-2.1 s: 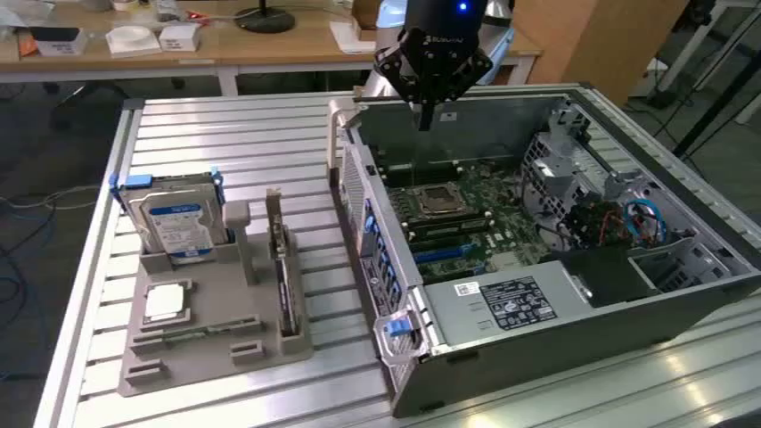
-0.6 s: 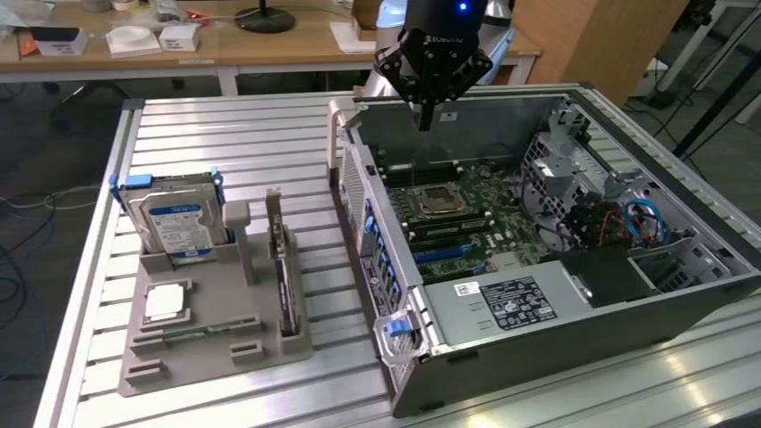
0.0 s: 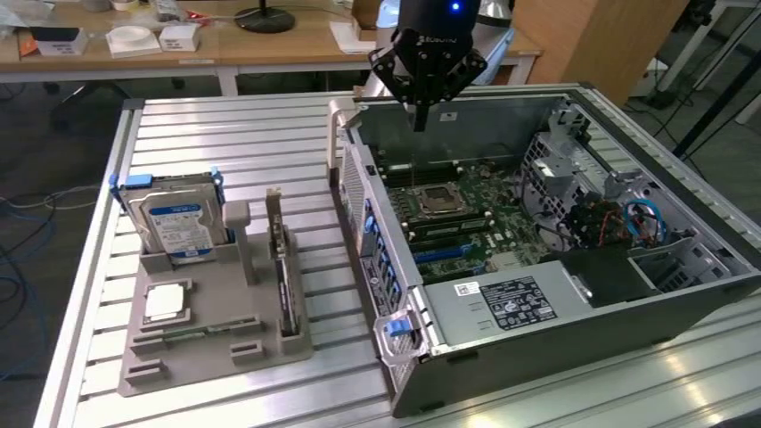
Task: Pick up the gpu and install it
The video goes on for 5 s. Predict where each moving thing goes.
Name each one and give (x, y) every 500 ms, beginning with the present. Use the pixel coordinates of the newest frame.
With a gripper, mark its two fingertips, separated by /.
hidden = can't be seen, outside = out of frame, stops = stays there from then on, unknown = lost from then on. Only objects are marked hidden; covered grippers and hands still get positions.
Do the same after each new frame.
gripper: (413, 127)/(413, 127) (398, 129)/(397, 129) (380, 132)/(380, 132) (365, 133)/(364, 133) (346, 135)/(345, 135) (326, 137)/(325, 137) (306, 139)/(305, 139) (285, 141)/(284, 141) (267, 142)/(266, 142) stops

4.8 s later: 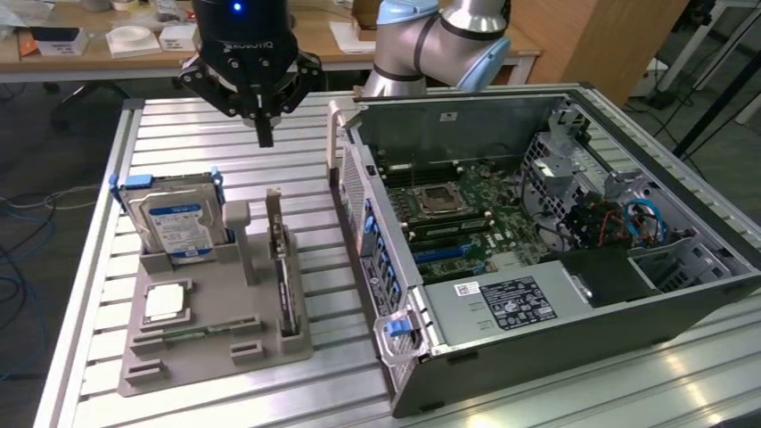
gripper: (266, 142)/(266, 142) (266, 142)/(266, 142) (271, 142)/(261, 143) (281, 141)/(251, 143) (283, 140)/(248, 143) (285, 142)/(250, 144) (287, 151)/(250, 153) (289, 165)/(252, 168) (291, 179)/(254, 182) (292, 185)/(255, 188) (292, 191)/(256, 194)

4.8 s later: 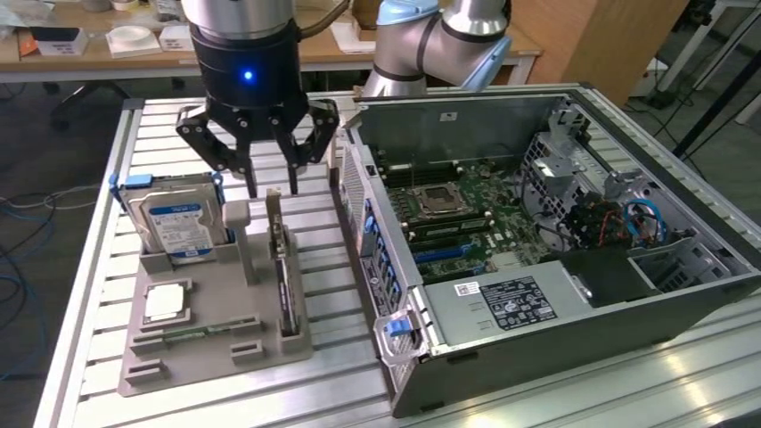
gripper: (292, 189)/(256, 192) (292, 195)/(257, 198) (293, 198)/(257, 202) (293, 201)/(258, 204) (293, 204)/(258, 207) (293, 207)/(259, 210) (293, 210)/(259, 213) (294, 212)/(260, 215) (294, 215)/(260, 218) (294, 218)/(261, 221) (294, 221)/(261, 224)

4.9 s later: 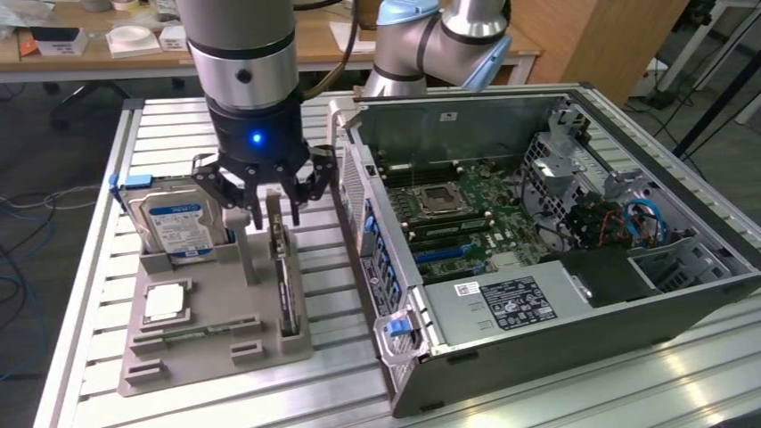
gripper: (294, 220)/(261, 224) (295, 224)/(262, 227) (295, 228)/(262, 231) (295, 232)/(263, 235) (295, 235)/(264, 239) (295, 235)/(264, 239) (295, 235)/(264, 239) (296, 237)/(264, 241) (297, 243)/(265, 247) (298, 250)/(265, 254) (299, 257)/(266, 261)

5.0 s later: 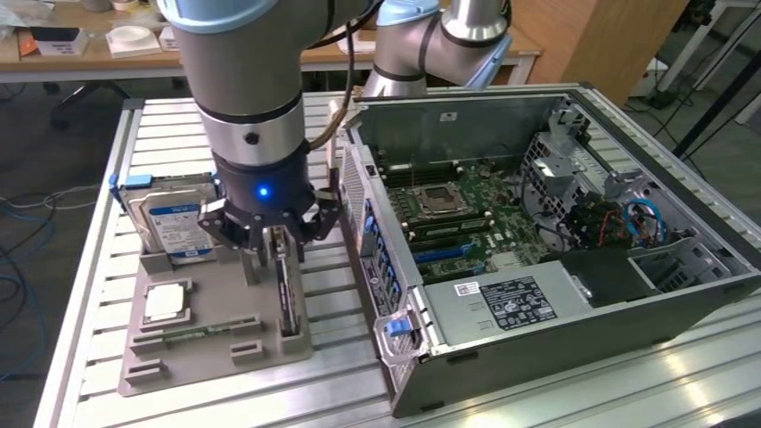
gripper: (299, 257)/(266, 261) (301, 266)/(267, 270) (302, 272)/(268, 276) (302, 273)/(268, 277) (302, 276)/(268, 280) (302, 279)/(269, 283) (302, 282)/(270, 286) stops

